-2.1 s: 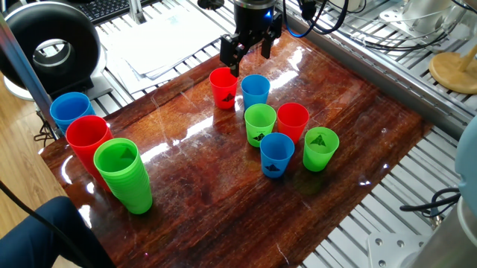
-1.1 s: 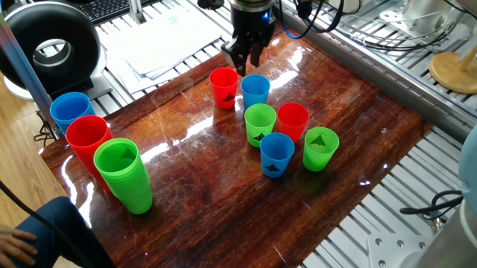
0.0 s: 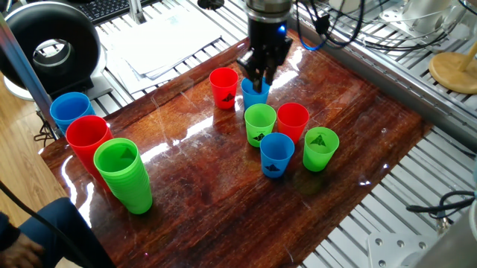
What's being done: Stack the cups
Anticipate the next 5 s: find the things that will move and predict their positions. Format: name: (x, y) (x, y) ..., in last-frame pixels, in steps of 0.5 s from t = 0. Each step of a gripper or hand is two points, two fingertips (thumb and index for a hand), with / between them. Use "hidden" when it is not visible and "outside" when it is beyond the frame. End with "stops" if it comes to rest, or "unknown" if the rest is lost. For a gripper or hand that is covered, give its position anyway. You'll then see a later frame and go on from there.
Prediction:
human hand on the left: (22, 267)/(40, 264) (17, 266)/(44, 264) (11, 264)/(40, 264) stops
human hand on the right: outside outside (153, 247)/(164, 255) (158, 248)/(169, 257) (165, 249)/(175, 260) stops
gripper: (254, 92)/(271, 82) (264, 108)/(281, 97) (269, 115)/(284, 105) (285, 109)/(285, 109) (273, 113)/(287, 106) (268, 122)/(291, 112) (270, 132)/(295, 120) (283, 133)/(286, 131) (278, 123)/(279, 123) (267, 122)/(289, 110) (279, 126)/(299, 110)

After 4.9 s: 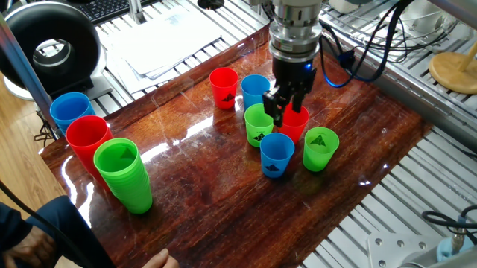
human hand on the left: (10, 265)/(41, 261) (10, 265)/(41, 261) (10, 265)/(41, 261) (10, 265)/(41, 261) (10, 265)/(41, 261) (10, 265)/(41, 261) (10, 265)/(41, 261) (11, 265)/(41, 261) (14, 265)/(41, 261) (20, 263)/(43, 258) (30, 257)/(48, 254)
human hand on the right: (165, 251)/(176, 263) (165, 251)/(175, 263) (165, 251)/(175, 263) (165, 251)/(175, 263) (165, 251)/(175, 263) (165, 251)/(175, 263) (165, 251)/(175, 263) (172, 236)/(191, 246) (198, 196)/(235, 203) (248, 158)/(291, 169) (263, 154)/(294, 160)
gripper: (276, 125)/(297, 110) (282, 131)/(301, 115) (277, 134)/(298, 120) (280, 132)/(302, 119) (288, 131)/(307, 116) (295, 140)/(303, 120) (305, 144)/(298, 122) (306, 146)/(293, 127) (310, 142)/(296, 125) (315, 141)/(300, 124) (319, 141)/(304, 124)

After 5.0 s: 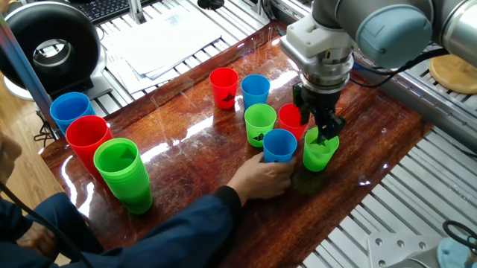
red plastic cup: (293, 123) (292, 124) (291, 124) (291, 124) (291, 124) (293, 124) (296, 125) (297, 122) (297, 118) (297, 106) (296, 99)
green plastic cup: (320, 149) (320, 149) (320, 149) (318, 146) (316, 144) (317, 143) (315, 143) (316, 139) (317, 134) (320, 121) (320, 113)
blue plastic cup: (279, 151) (286, 149) (287, 148) (287, 148) (286, 147) (286, 147) (283, 147) (283, 146) (285, 145) stops
human hand on the left: (30, 257)/(48, 254) (33, 255)/(50, 251) (33, 255)/(50, 251) (37, 250)/(52, 246) (41, 246)/(54, 242) (29, 262)/(49, 258) (18, 266)/(45, 262) (16, 266)/(43, 263) stops
human hand on the right: (263, 154)/(294, 160) (271, 156)/(300, 161) (268, 153)/(303, 163) (282, 159)/(315, 161) (294, 165)/(326, 159) (278, 178)/(306, 173) (218, 206)/(236, 202) (184, 242)/(192, 258) stops
gripper: (319, 141)/(304, 124) (317, 140)/(302, 123) (316, 139)/(301, 122) (315, 140)/(301, 124) (314, 141)/(300, 125) (309, 137)/(303, 130) (305, 132)/(304, 132) (306, 128)/(305, 127) (307, 121)/(307, 121) (308, 109)/(308, 109) (306, 102)/(306, 102)

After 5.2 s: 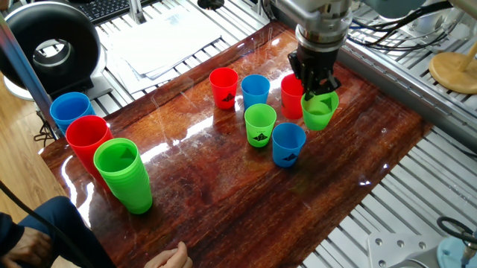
red plastic cup: (295, 96) (293, 92) (290, 87) (279, 90) (266, 93) (259, 95) (261, 95) (261, 98) stops
green plastic cup: (320, 109) (318, 105) (315, 100) (303, 105) (289, 110) (282, 111) (283, 112) (283, 114) stops
human hand on the right: (182, 244)/(190, 261) (182, 244)/(190, 261) (182, 244)/(190, 261) (182, 244)/(190, 261) (182, 244)/(190, 261) (182, 244)/(190, 261) (182, 244)/(190, 261) (182, 244)/(190, 261) (182, 244)/(190, 261) (182, 244)/(190, 261) (187, 239)/(199, 250)
gripper: (306, 98)/(306, 97) (305, 95)/(304, 94) (301, 89)/(301, 89) (291, 94)/(291, 93) (275, 98)/(275, 97) (271, 99)/(271, 99) (272, 100)/(272, 99) (272, 102)/(272, 101) stops

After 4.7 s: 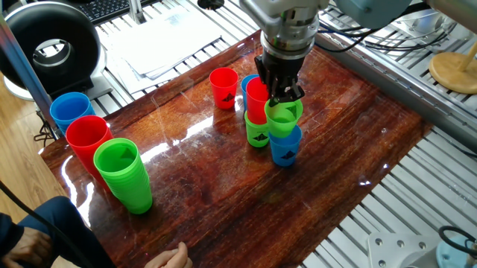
red plastic cup: (262, 100) (262, 101) (263, 102) (263, 102) (266, 103) (265, 103) (265, 111) (265, 120) (265, 125) stops
green plastic cup: (283, 116) (284, 117) (285, 118) (285, 118) (288, 118) (288, 118) (288, 127) (287, 137) (286, 144) stops
human hand on the left: (15, 266)/(39, 264) (16, 266)/(39, 264) (16, 266)/(39, 264) (21, 264)/(43, 260) (33, 257)/(49, 253) (21, 264)/(45, 260) (25, 261)/(47, 253) (30, 257)/(49, 245) (45, 243)/(60, 221) (53, 235)/(67, 216) (58, 231)/(72, 212)
human hand on the right: (182, 244)/(190, 261) (190, 236)/(206, 243) (198, 229)/(221, 226) (259, 158)/(297, 163) (265, 153)/(300, 155) (254, 168)/(288, 165) (228, 202)/(250, 204) (203, 236)/(213, 243) (187, 256)/(190, 266) stops

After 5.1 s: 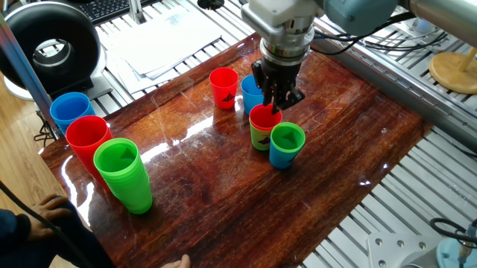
red plastic cup: (265, 125) (265, 125) (265, 125) (265, 125) (265, 125) (265, 125) (265, 125) (264, 125) (264, 125) (260, 118) (259, 116)
green plastic cup: (286, 144) (286, 144) (286, 144) (286, 144) (286, 144) (286, 144) (286, 144) (286, 144) (286, 144) (280, 138) (279, 136)
blue plastic cup: (285, 148) (285, 148) (285, 148) (285, 148) (285, 148) (285, 148) (285, 148) (285, 148) (285, 148) (279, 142) (278, 140)
green plastic cup: (264, 130) (264, 130) (264, 130) (264, 130) (264, 130) (264, 130) (264, 130) (264, 130) (263, 130) (259, 123) (259, 121)
gripper: (275, 113)/(266, 105) (275, 105)/(266, 97) (278, 108)/(266, 96) (285, 121)/(270, 107) (284, 128)/(269, 114) (284, 130)/(268, 116) (283, 133)/(267, 119) (279, 133)/(268, 123) (277, 132)/(269, 124) (271, 124)/(270, 124) (271, 122)/(270, 122)

